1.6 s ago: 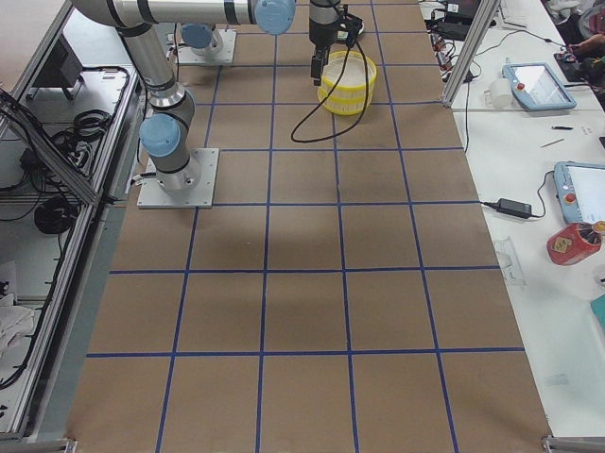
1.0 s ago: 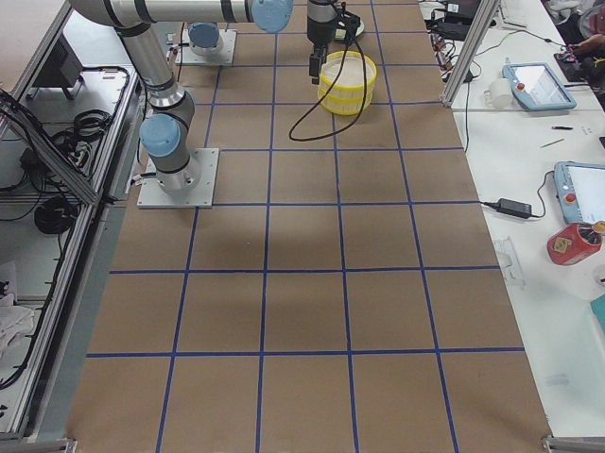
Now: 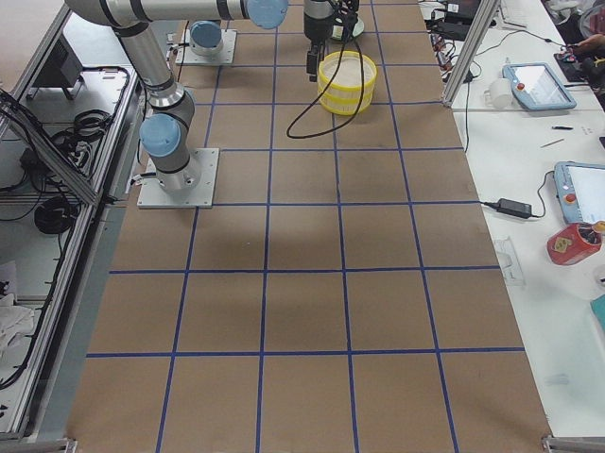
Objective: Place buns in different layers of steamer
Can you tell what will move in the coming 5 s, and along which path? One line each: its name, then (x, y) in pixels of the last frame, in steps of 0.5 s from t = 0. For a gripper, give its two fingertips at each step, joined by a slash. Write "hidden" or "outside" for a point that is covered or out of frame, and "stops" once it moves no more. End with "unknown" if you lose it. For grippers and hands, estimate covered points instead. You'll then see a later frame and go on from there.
robot's left gripper: (334, 14)/(347, 23) (332, 19)/(345, 28) (332, 22)/(344, 31) (331, 25)/(343, 34) (334, 30)/(340, 34) (337, 23)/(339, 24) (337, 14)/(338, 14) stops
robot's right gripper: (320, 63)/(314, 82) (320, 63)/(313, 82) (319, 63)/(313, 82) (319, 62)/(312, 81) (319, 62)/(312, 81) (319, 62)/(312, 81) (320, 62)/(313, 81) (325, 63)/(318, 82) (341, 66)/(335, 82) (345, 81)/(340, 95) (342, 91)/(339, 101)

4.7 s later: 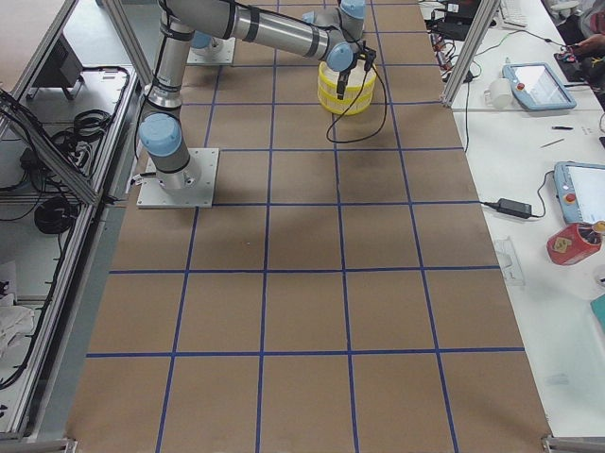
robot's left gripper: (339, 16)/(340, 17) (340, 16)/(341, 16) (340, 15)/(341, 16) (341, 16)/(342, 16) (342, 26)/(343, 26) (346, 47)/(348, 47) (348, 69)/(349, 69) (346, 73)/(351, 76) (344, 64)/(357, 70) (348, 41)/(359, 49) (346, 18)/(354, 28)
robot's right gripper: (344, 86)/(340, 100) (342, 92)/(340, 99) (340, 91)/(339, 92) (340, 86)/(339, 87) (338, 95)/(337, 96) (335, 96)/(335, 98) (335, 97)/(335, 98) (335, 97)/(335, 98) (335, 97)/(335, 98) (336, 96)/(335, 98) (338, 91)/(338, 93)

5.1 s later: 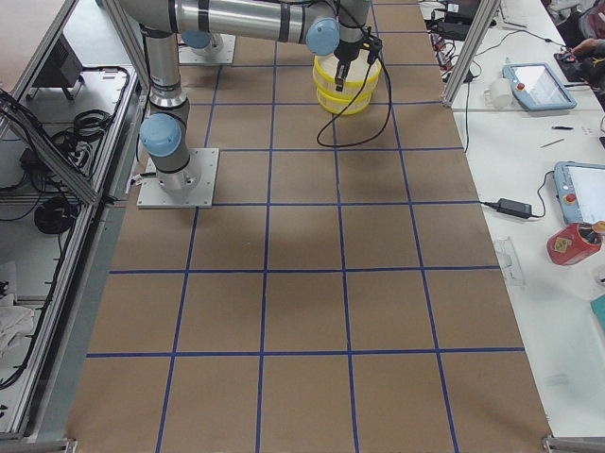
robot's left gripper: (346, 15)/(353, 25) (341, 1)/(347, 11) (333, 2)/(342, 10) (334, 9)/(344, 17) (335, 15)/(345, 24) (338, 18)/(347, 25) (339, 20)/(347, 27) (339, 22)/(346, 28) (342, 24)/(345, 26) (346, 17)/(347, 18) (348, 13)/(349, 14)
robot's right gripper: (339, 90)/(339, 91) (342, 84)/(342, 86) (342, 89)/(341, 90) (340, 93)/(340, 94) (343, 91)/(343, 92) (343, 93)/(343, 94) (342, 94)/(342, 95) (342, 92)/(342, 95) (346, 79)/(342, 93) (346, 67)/(339, 83) (317, 57)/(309, 75)

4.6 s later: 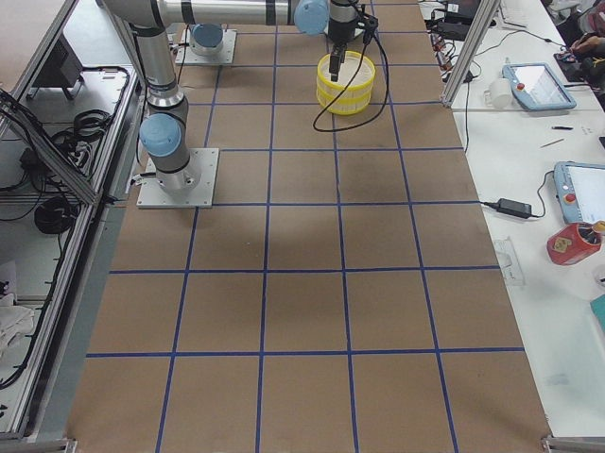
brown bun: hidden hidden hidden (350, 58) (349, 62) (349, 70) stops
robot's left gripper: (346, 15)/(347, 16) (348, 14)/(349, 15) (350, 27)/(351, 28) (346, 48)/(348, 49) (345, 64)/(347, 65) (345, 60)/(352, 64) (343, 30)/(353, 39) (329, 2)/(334, 14) outside/(317, 6) outside/(309, 0) outside
robot's right gripper: (341, 65)/(335, 82) (314, 57)/(307, 75) stops

